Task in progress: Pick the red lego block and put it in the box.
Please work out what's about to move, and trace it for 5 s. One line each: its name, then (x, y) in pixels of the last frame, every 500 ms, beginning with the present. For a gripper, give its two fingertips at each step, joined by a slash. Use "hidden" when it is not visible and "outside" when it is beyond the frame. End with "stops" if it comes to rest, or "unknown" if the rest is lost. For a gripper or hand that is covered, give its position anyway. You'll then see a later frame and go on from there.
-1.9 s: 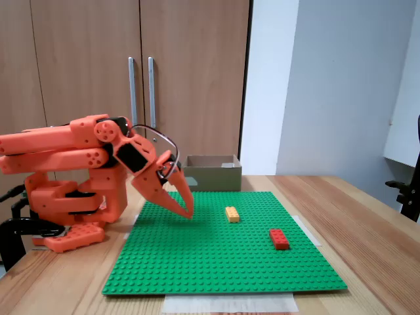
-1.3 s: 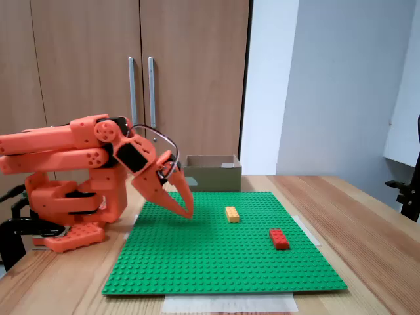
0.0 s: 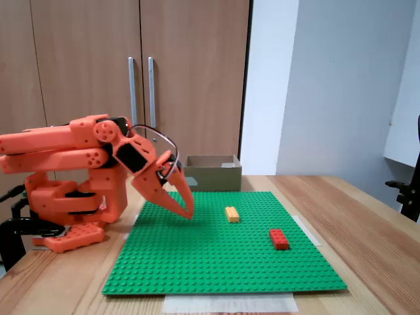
gripper: (191, 220)/(191, 220) (193, 213)/(193, 213) (202, 190)/(202, 190) (222, 181)/(222, 181) (247, 187)/(252, 186) (257, 196)/(285, 191) (262, 208)/(289, 204) (270, 220)/(298, 216) (274, 224)/(302, 219) (269, 234)/(296, 231) (267, 239)/(294, 236)

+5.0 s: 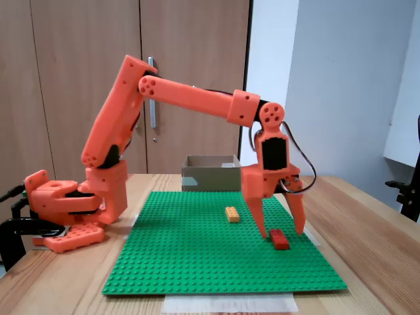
red lego block: (279, 239) (279, 239) (280, 239) (281, 240) (280, 228) (273, 192) (251, 135) (237, 116) (222, 106) (211, 106) (207, 111)
gripper: (267, 239)/(294, 236) (268, 243)/(294, 241) (270, 244)/(284, 243) (274, 244)/(283, 242) (273, 244)/(282, 243) (272, 199)/(280, 196) (249, 138)/(254, 133) (234, 122)/(238, 116) (221, 110)/(224, 105) (206, 110)/(209, 105) (203, 117)/(206, 113)

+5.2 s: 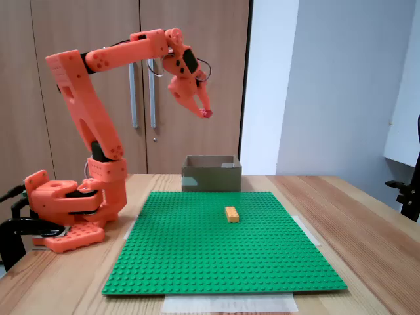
red lego block: (206, 114) (210, 121) (214, 132) (221, 146) (230, 154) (239, 155) (244, 155) (244, 154) (232, 150) (216, 153) (213, 161)
gripper: (204, 118)/(207, 114) (208, 127)/(211, 123) (212, 133)/(215, 130) (216, 149)/(220, 147) (229, 161)/(233, 158) (238, 161)/(242, 158) (243, 160)/(247, 157) (242, 159)/(246, 156) (231, 158)/(234, 156) (210, 157)/(214, 154) (209, 164)/(212, 162)

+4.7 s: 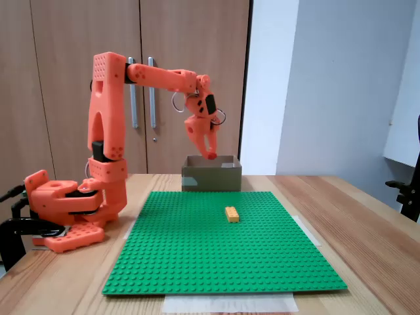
red lego block: (211, 156) (213, 164) (215, 168) hidden hidden hidden hidden hidden hidden hidden hidden
gripper: (208, 160)/(212, 158) (210, 165)/(214, 162) (212, 174)/(215, 172) (214, 175)/(217, 172) (214, 174)/(224, 167) (215, 168)/(223, 161) (226, 145)/(228, 141) (248, 125)/(248, 125) (253, 123)/(253, 123) (227, 170)/(227, 170) (215, 200)/(215, 199)

